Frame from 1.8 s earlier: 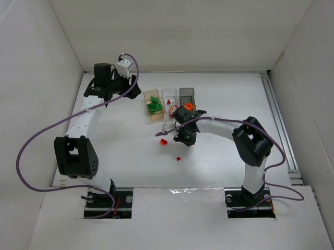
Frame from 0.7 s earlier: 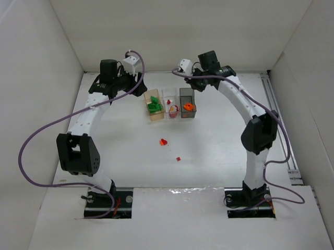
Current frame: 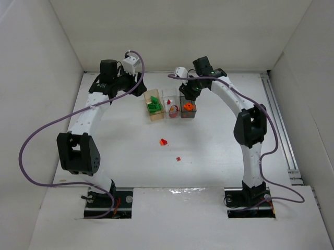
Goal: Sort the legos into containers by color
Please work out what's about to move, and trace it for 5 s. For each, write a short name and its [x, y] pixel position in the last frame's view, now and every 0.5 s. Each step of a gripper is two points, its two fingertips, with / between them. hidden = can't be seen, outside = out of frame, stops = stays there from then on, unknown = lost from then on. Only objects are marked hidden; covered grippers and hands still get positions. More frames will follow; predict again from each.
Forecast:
tiny red lego: [178, 159] hidden hidden hidden hidden hidden hidden hidden hidden [177, 110] hidden
robot's left gripper: [138, 84]/[147, 89] [133, 84]/[142, 89] [125, 89]/[135, 94] [123, 95]/[133, 99] [121, 96]/[132, 100] [121, 96]/[131, 100] [121, 96]/[131, 101] [122, 95]/[134, 101] [121, 94]/[134, 99] [125, 95]/[138, 102] [151, 121]/[155, 135]
robot's right gripper: [186, 99]/[189, 92] [191, 122]/[190, 114] [184, 155]/[181, 151] [181, 164]/[175, 158] [179, 162]/[174, 156] [179, 162]/[175, 157] [178, 159]/[177, 158] [175, 88]/[175, 86] [171, 101]/[171, 98] [171, 107]/[170, 101] [200, 107]/[201, 100]

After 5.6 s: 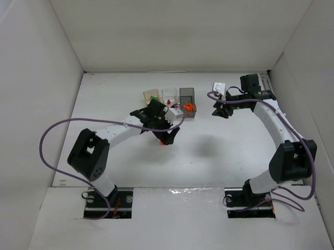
red lego brick: hidden hidden hidden hidden hidden hidden [167, 134] [169, 116] [169, 112] [169, 108] [172, 105]
orange lego brick: [162, 143] [162, 143] hidden hidden hidden hidden [166, 136] [168, 117] [167, 113] [168, 109] [171, 106]
robot's left gripper: [164, 133]/[173, 143] [163, 134]/[172, 142] [159, 138]/[167, 146] [161, 141]/[166, 148] [158, 140]/[163, 146] [162, 139]/[164, 142] [166, 136]/[168, 138] [170, 119]/[172, 122] [169, 118]/[170, 121] [166, 109]/[168, 112] [169, 104]/[172, 107]
robot's right gripper: [212, 114]/[213, 107] [212, 114]/[213, 107] [212, 114]/[213, 107] [212, 115]/[213, 108] [211, 115]/[212, 108] [211, 114]/[212, 107] [207, 119]/[208, 112] [199, 118]/[198, 111] [195, 120]/[194, 116] [189, 115]/[188, 111] [182, 107]/[181, 103]

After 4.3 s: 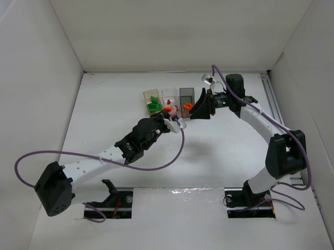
red lego brick: [168, 109] [171, 106] [173, 104] [175, 104] [175, 104] [175, 104] [182, 104] [185, 105] [178, 109] [178, 115] [178, 116]
orange lego brick: [167, 109] [170, 107] [172, 105] [174, 105] [174, 105] [174, 105] [180, 104] [183, 105] [176, 109] [176, 115] [176, 116]
robot's left gripper: [165, 110]/[167, 113] [169, 104]/[172, 107] [172, 105]/[174, 108] [173, 106]/[176, 109] [173, 105]/[175, 108] [172, 104]/[175, 107] [159, 98]/[171, 112] [171, 105]/[173, 114] [171, 109]/[173, 116] [171, 108]/[174, 115] [174, 112]/[175, 119]
robot's right gripper: [190, 117]/[189, 112] [183, 108]/[182, 104] [180, 104]/[180, 100] [177, 105]/[177, 102] [175, 108]/[174, 104] [174, 105]/[174, 104] [179, 109]/[179, 107] [185, 109]/[184, 105] [179, 111]/[178, 107] [179, 118]/[178, 114] [179, 117]/[178, 113]

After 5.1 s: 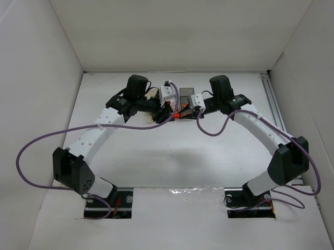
red lego brick: [178, 116] [178, 116] [177, 115] [176, 115] [175, 115] [175, 115] [177, 116] [177, 116] [193, 115] [206, 109] [203, 106]
orange lego brick: [176, 116] [176, 116] [175, 116] [174, 115] [174, 115] [174, 115] [175, 116] [176, 117] [176, 101] hidden hidden
robot's left gripper: [174, 112]/[175, 119] [175, 112]/[176, 118] [176, 115]/[177, 118] [176, 114]/[176, 120] [176, 113]/[177, 121] [175, 113]/[176, 119] [175, 115]/[176, 119] [175, 117]/[176, 119] [173, 102]/[174, 104] [186, 94]/[186, 95] [185, 92]/[191, 97]
robot's right gripper: [178, 118]/[177, 114] [177, 118]/[177, 115] [177, 118]/[176, 114] [177, 118]/[176, 115] [177, 118]/[176, 115] [177, 119]/[176, 115] [176, 120]/[175, 117] [177, 120]/[176, 116] [190, 119]/[190, 116] [209, 109]/[209, 106] [209, 108]/[210, 105]

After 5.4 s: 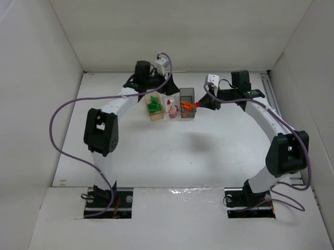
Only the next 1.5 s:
red lego brick: [197, 104] [179, 98] [171, 98] [172, 101]
robot's left gripper: [172, 86]/[179, 90] [124, 64]/[142, 67] [123, 80]/[141, 83] [120, 95]/[138, 97]
robot's right gripper: [198, 105]/[199, 102] [170, 93]/[171, 90] [169, 100]/[172, 89] [210, 81]/[222, 65]

